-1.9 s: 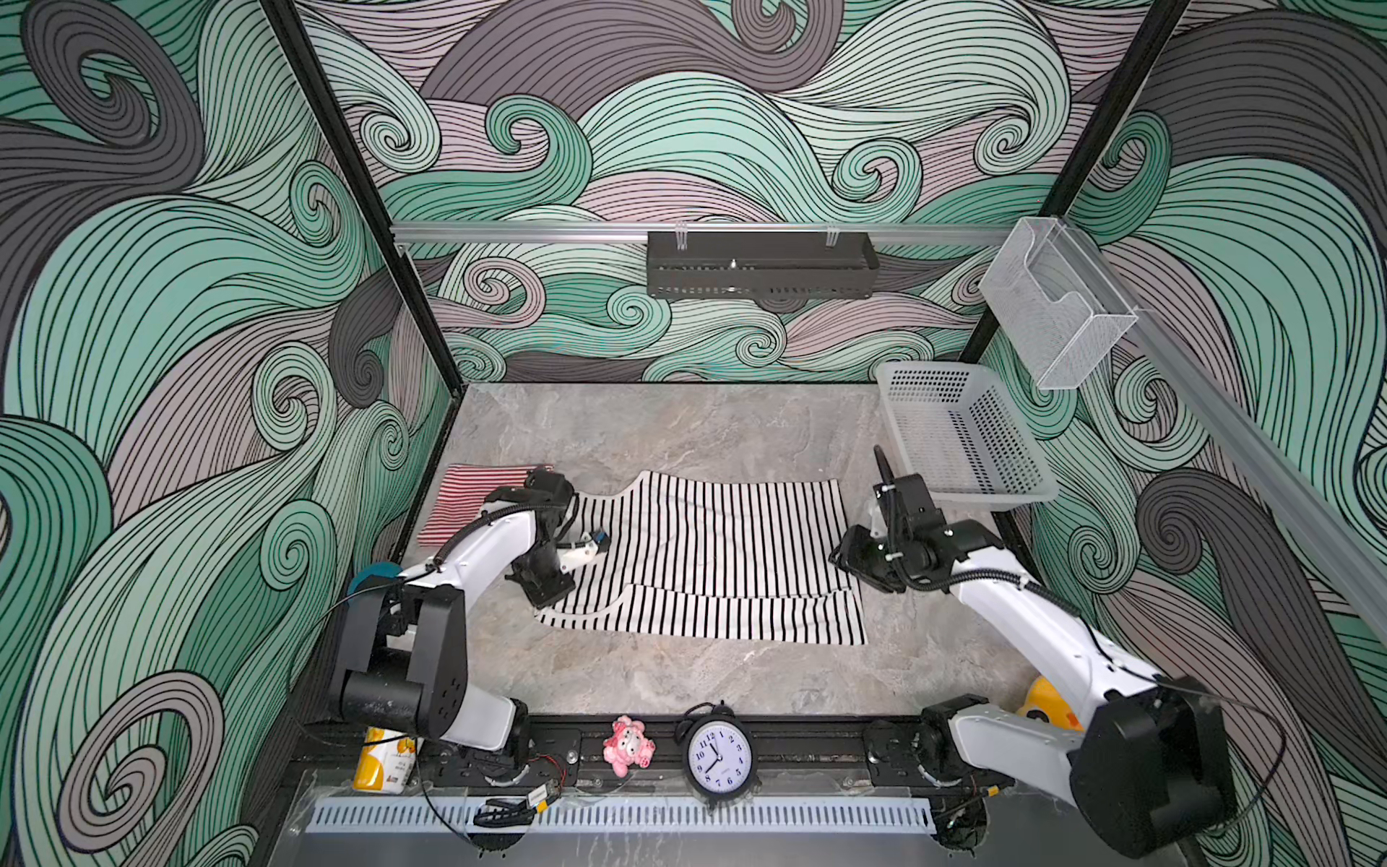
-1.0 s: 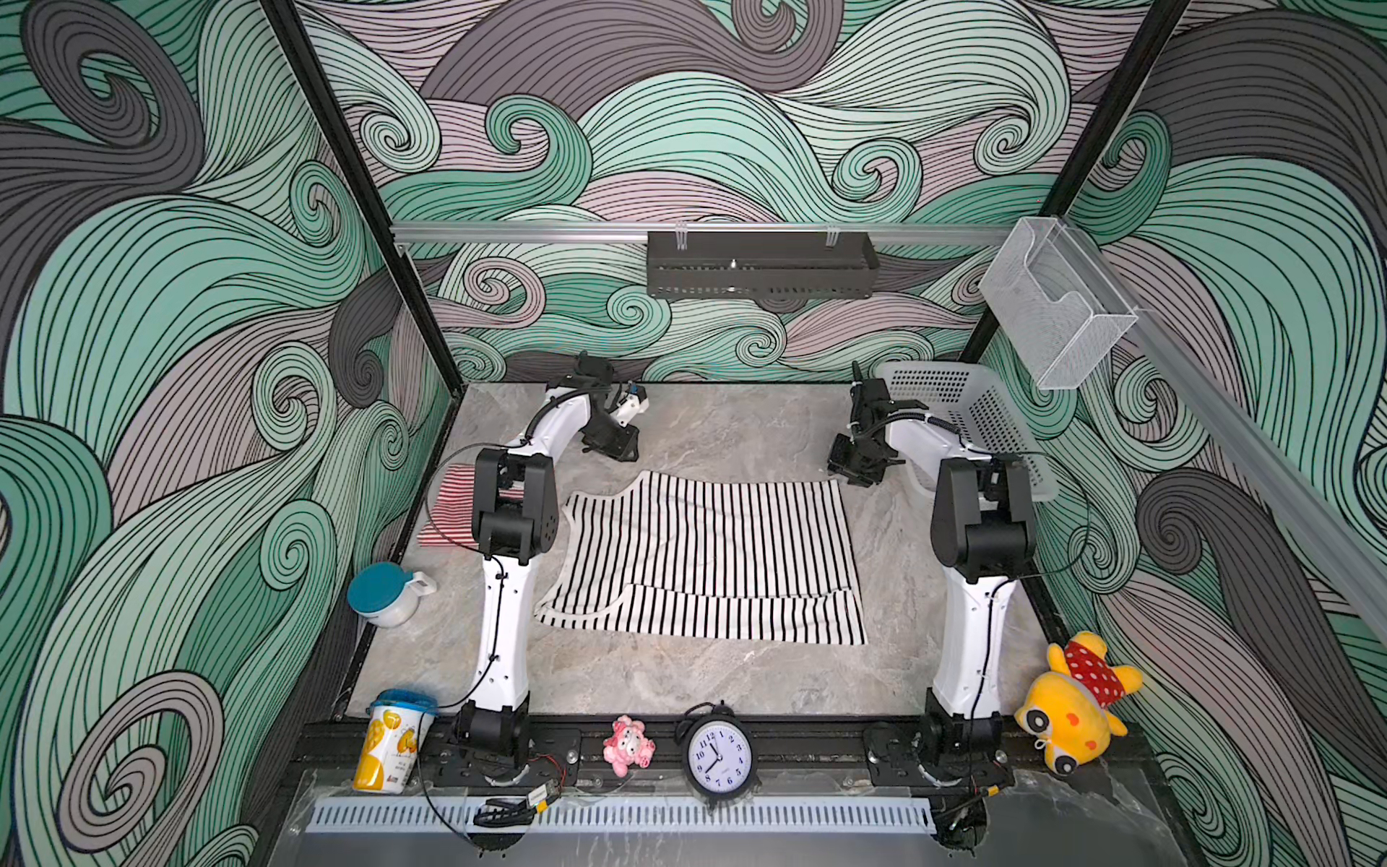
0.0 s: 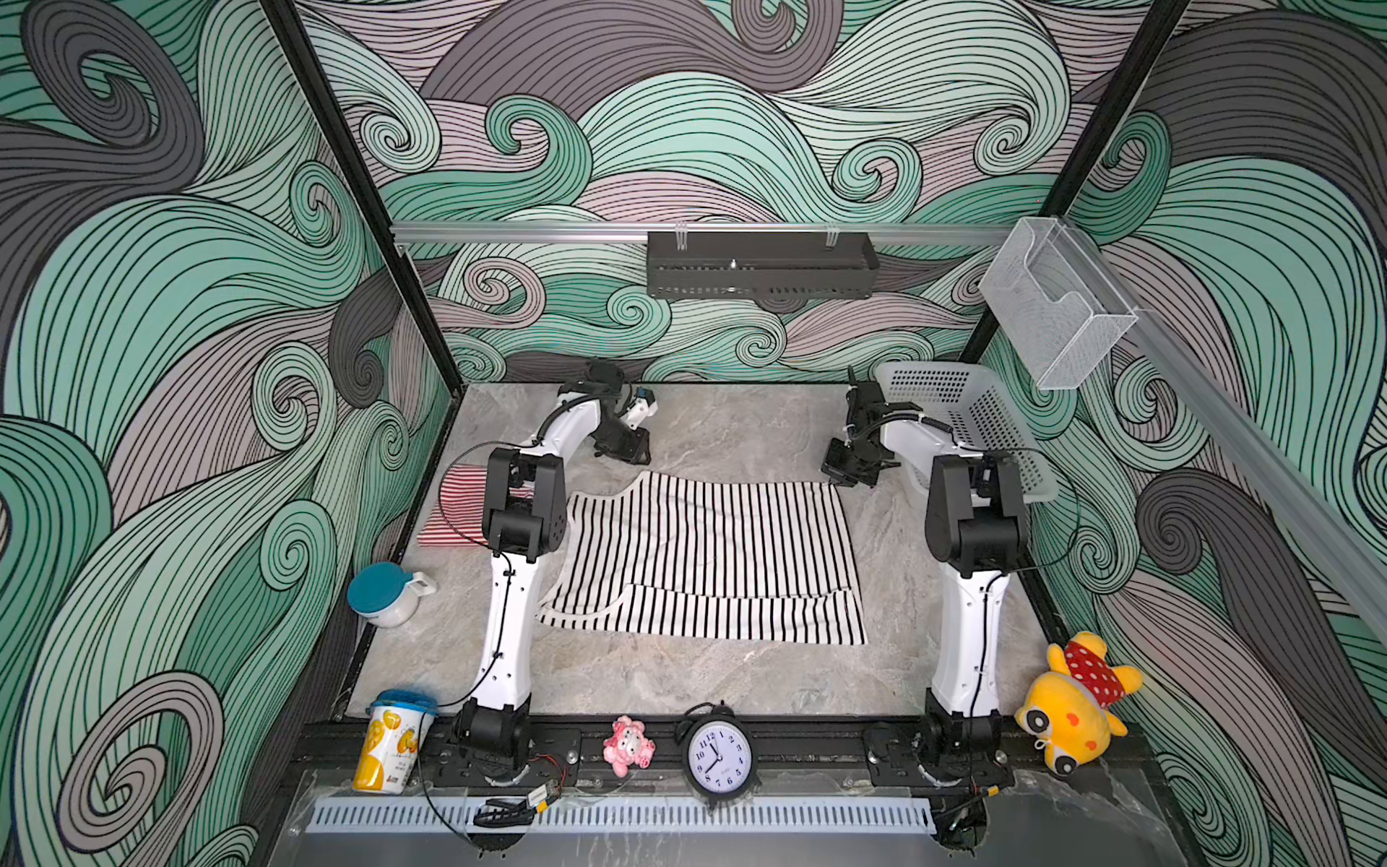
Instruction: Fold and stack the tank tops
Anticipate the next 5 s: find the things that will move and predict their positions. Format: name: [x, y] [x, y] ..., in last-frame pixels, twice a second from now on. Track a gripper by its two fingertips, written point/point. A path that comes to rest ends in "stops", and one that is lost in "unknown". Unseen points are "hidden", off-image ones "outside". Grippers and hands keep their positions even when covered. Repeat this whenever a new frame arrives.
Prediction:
robot's left gripper: [642, 458]/[651, 461] [647, 461]/[658, 465] [642, 471]/[653, 475] [648, 472]/[649, 472] [642, 472]/[643, 472] [637, 508]/[637, 508] [636, 545]/[636, 546] [633, 565]/[635, 567] [634, 543]/[641, 549] [646, 567]/[652, 573] [635, 570]/[641, 576]
robot's right gripper: [833, 481]/[833, 481] [833, 475]/[833, 475] [832, 474]/[832, 474] [831, 475]/[831, 475] [839, 479]/[839, 479] [848, 516]/[849, 516] [852, 545]/[852, 545] [851, 549]/[856, 552] [838, 539]/[848, 544] [825, 562]/[830, 564] [829, 575]/[835, 579]

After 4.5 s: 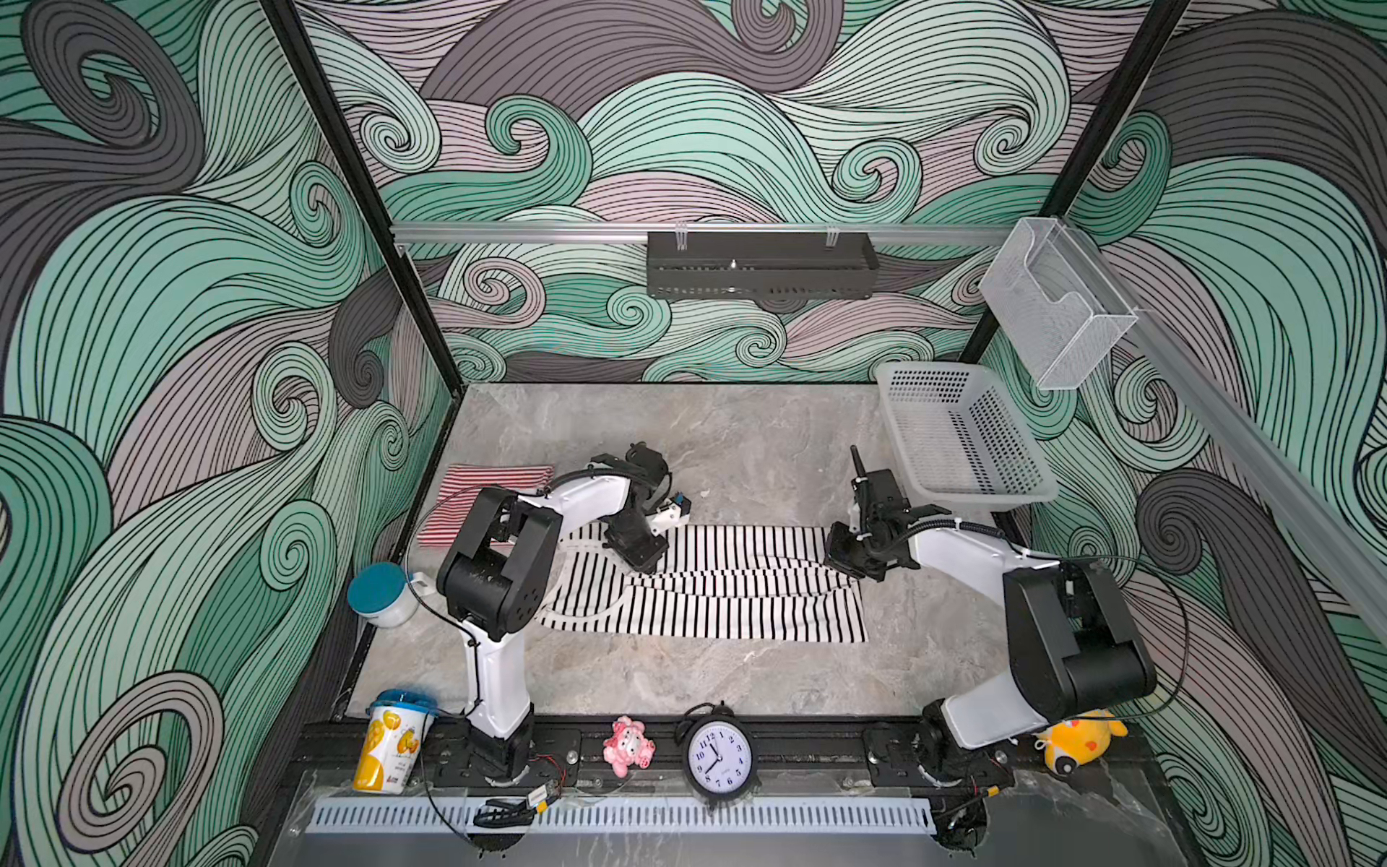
black-and-white striped tank top: [707, 581] [710, 568] [714, 555] [713, 546] [709, 547] [709, 546] [704, 532] stops
robot's left gripper: [646, 567]/[652, 572] [635, 571]/[641, 577] [658, 507]/[663, 513] [667, 460]/[672, 465] [665, 461]/[672, 466] [660, 532]/[665, 536] [658, 507]/[663, 512] [657, 494]/[661, 499] [641, 487]/[651, 496] [625, 555]/[637, 571] [626, 565]/[637, 582]
robot's right gripper: [825, 561]/[830, 564] [829, 575]/[835, 579] [830, 586]/[840, 591] [776, 617]/[788, 617] [774, 572]/[794, 575] [780, 586]/[799, 589] [746, 600]/[764, 601] [726, 626]/[750, 627] [773, 614]/[800, 620] [759, 634]/[782, 644] [746, 642]/[758, 647]

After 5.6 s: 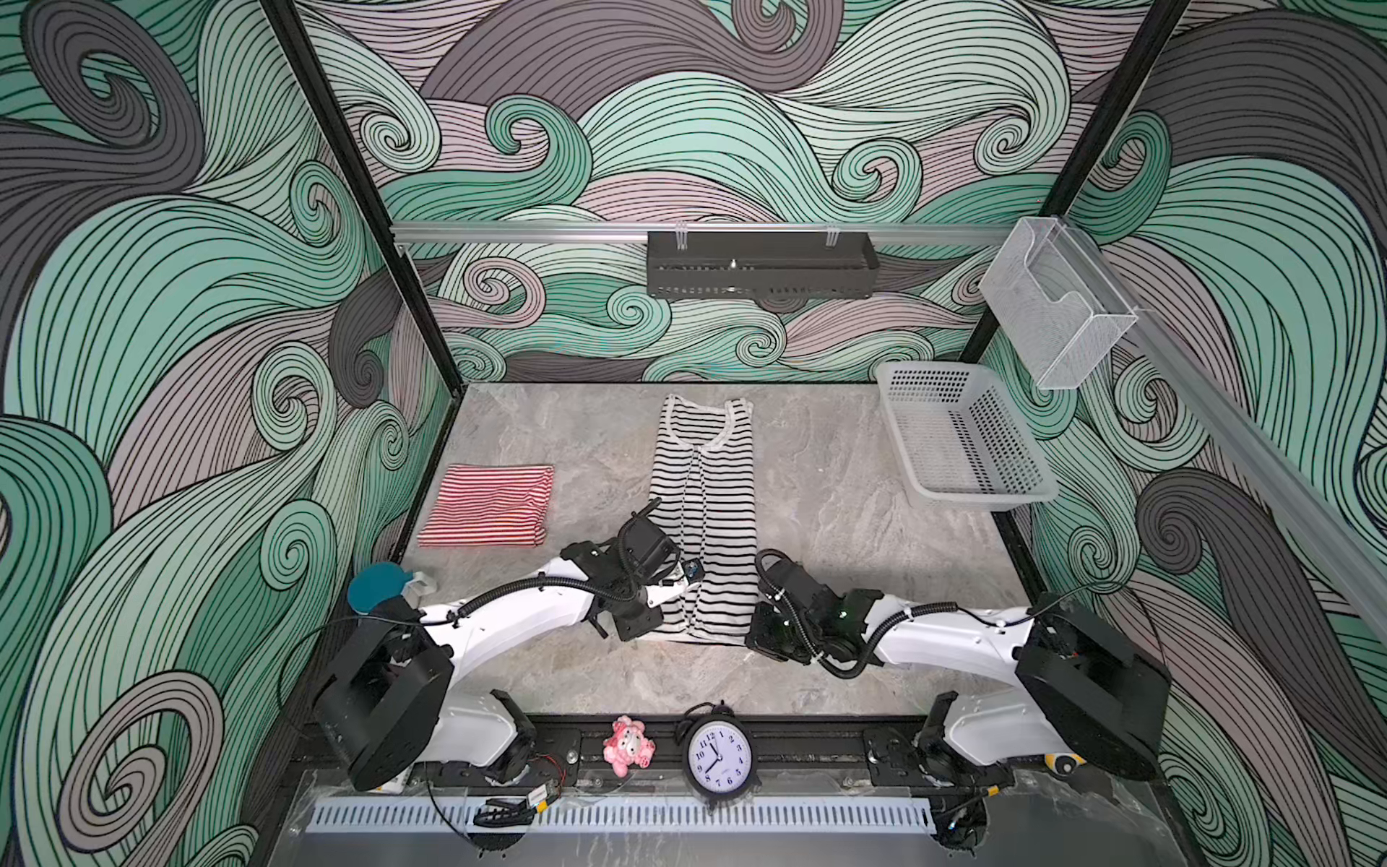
robot's left gripper: [644, 599]/[652, 620] [646, 623]/[652, 644] [649, 627]/[650, 627] [654, 653]/[654, 654] [647, 606]/[648, 607] [651, 524]/[651, 525] [652, 513]/[652, 514] [654, 499]/[657, 506] stops
robot's right gripper: [747, 642]/[748, 642] [748, 637]/[748, 637] [751, 626]/[751, 626] [758, 634]/[758, 634] [752, 588]/[753, 588] [752, 522]/[752, 522] [743, 506]/[743, 506] [738, 493]/[746, 497] [740, 495]/[746, 498] [727, 499]/[729, 500] [730, 494]/[732, 495]

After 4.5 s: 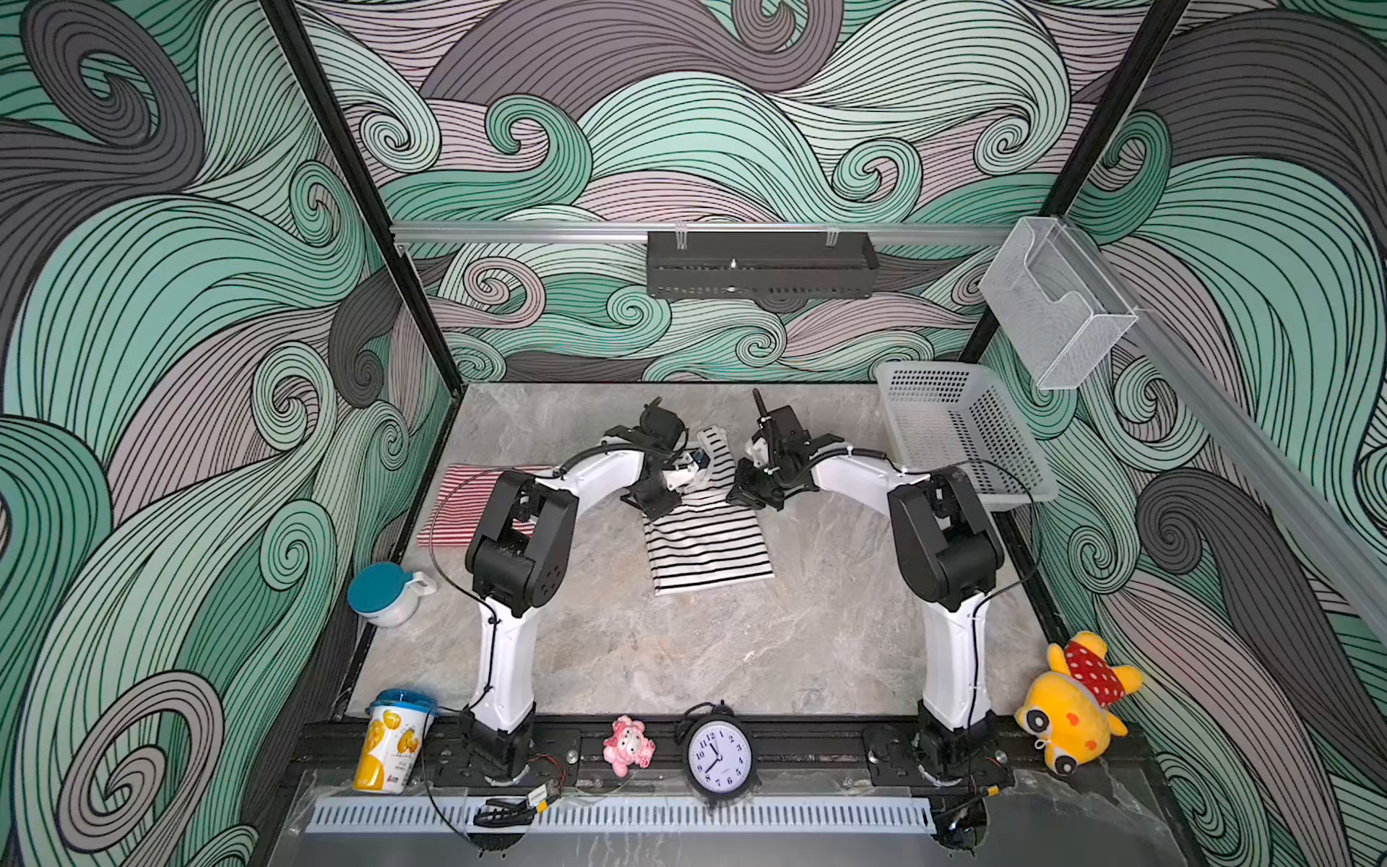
robot's left gripper: [659, 504]/[660, 506] [655, 495]/[656, 497] [637, 492]/[644, 500] [640, 519]/[650, 532] [657, 562]/[665, 580] [659, 581]/[666, 599] [660, 583]/[667, 599] [664, 592]/[665, 593] stops
robot's right gripper: [727, 499]/[729, 500] [730, 494]/[732, 495] [734, 492]/[745, 498] [756, 545]/[774, 557] [766, 573]/[784, 587] [765, 572]/[783, 585] [766, 574]/[783, 587] [764, 574]/[781, 588] [756, 569]/[771, 582] [755, 568]/[766, 579] [760, 575]/[761, 575]

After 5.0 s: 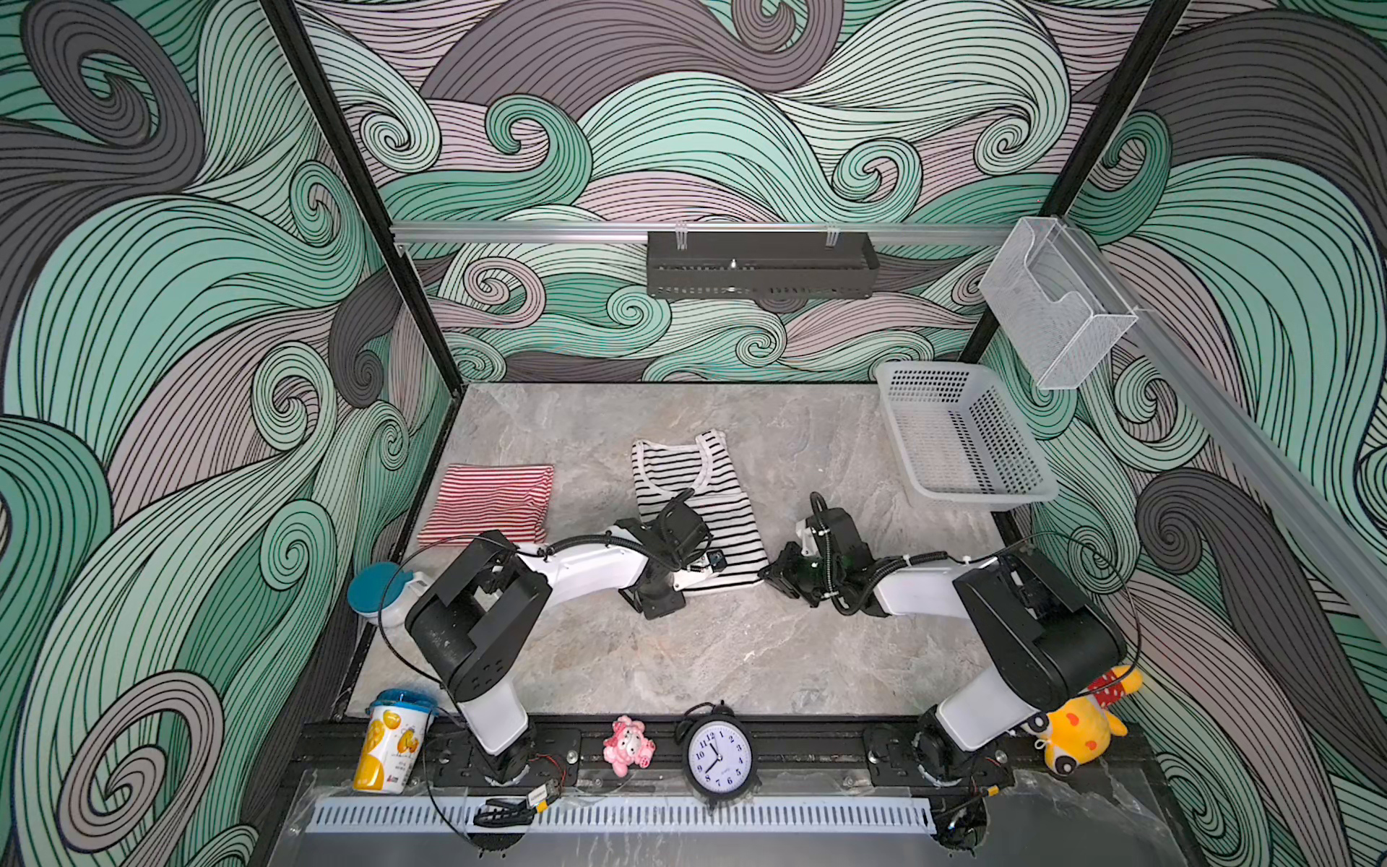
black-and-white striped tank top: [698, 516] [700, 542] [730, 593] [724, 582] [719, 570] [714, 559] [707, 557] [693, 552] [673, 535] stops
robot's left gripper: [663, 595]/[663, 596] [686, 629]/[687, 630] [732, 659]/[732, 659] [713, 603]/[713, 604] [680, 571]/[680, 571] [659, 574]/[660, 574] [640, 562]/[645, 564] [627, 542]/[633, 545] [619, 500]/[626, 504] [603, 489]/[625, 501] [599, 532]/[624, 544]
robot's right gripper: [760, 575]/[761, 575] [781, 575]/[781, 575] [820, 582]/[820, 583] [789, 514]/[789, 514] [739, 488]/[739, 488] [714, 487]/[728, 492] [716, 492]/[718, 493] [709, 496]/[709, 496] [714, 505]/[719, 508] [702, 525]/[711, 530] [704, 548]/[711, 552]

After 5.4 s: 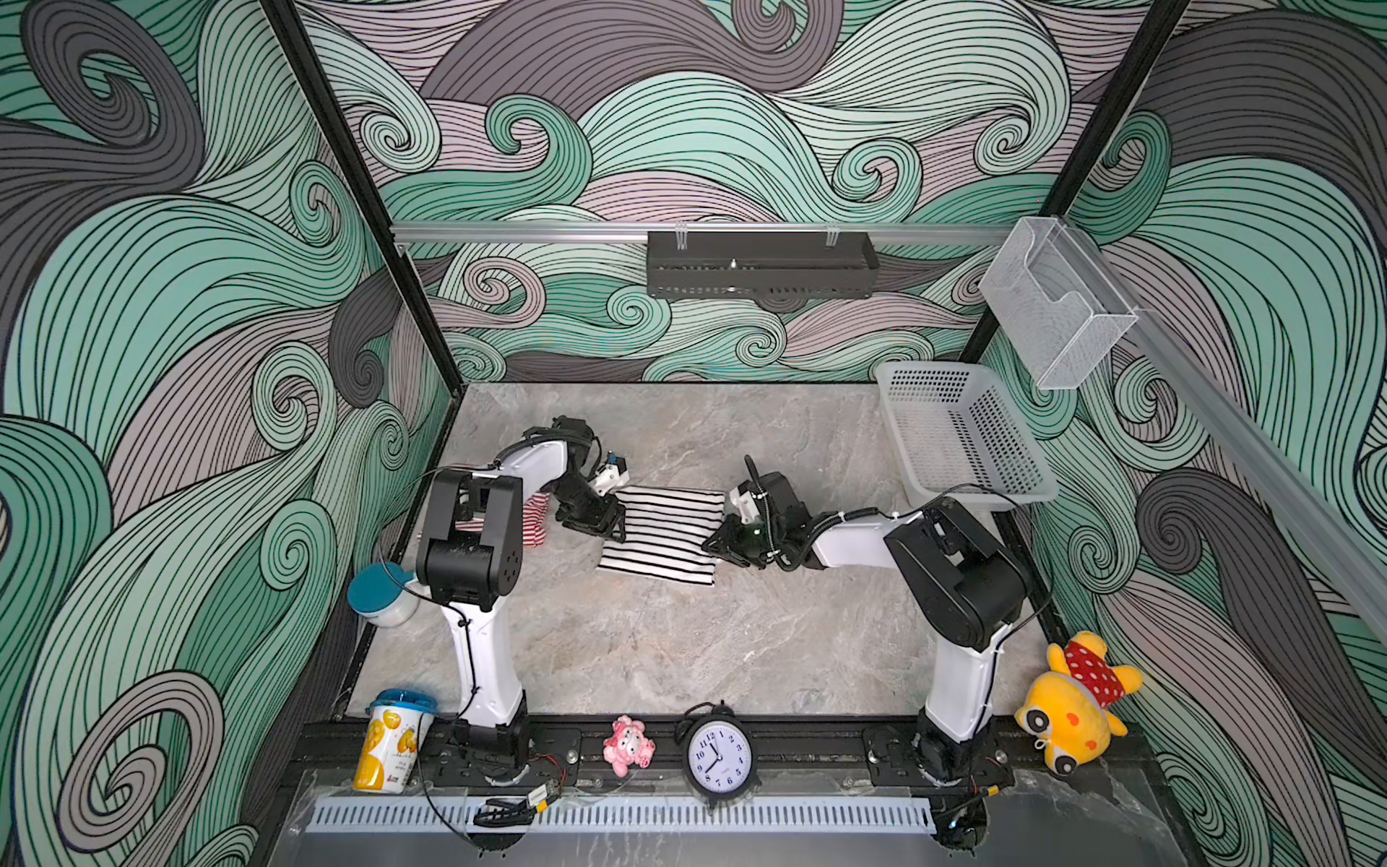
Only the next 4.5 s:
black-and-white striped tank top: [663, 535] [662, 535] [662, 535] [660, 535] [653, 531] [625, 511] [554, 499] [517, 479] [496, 470] [494, 483]
robot's left gripper: [599, 534]/[624, 540] [605, 529]/[629, 527] [615, 536]/[637, 527] [625, 545]/[640, 536] [632, 540]/[632, 540] [609, 505]/[610, 505] [536, 485]/[537, 485] [503, 464]/[503, 464] [478, 457]/[479, 457] [472, 471]/[473, 471]

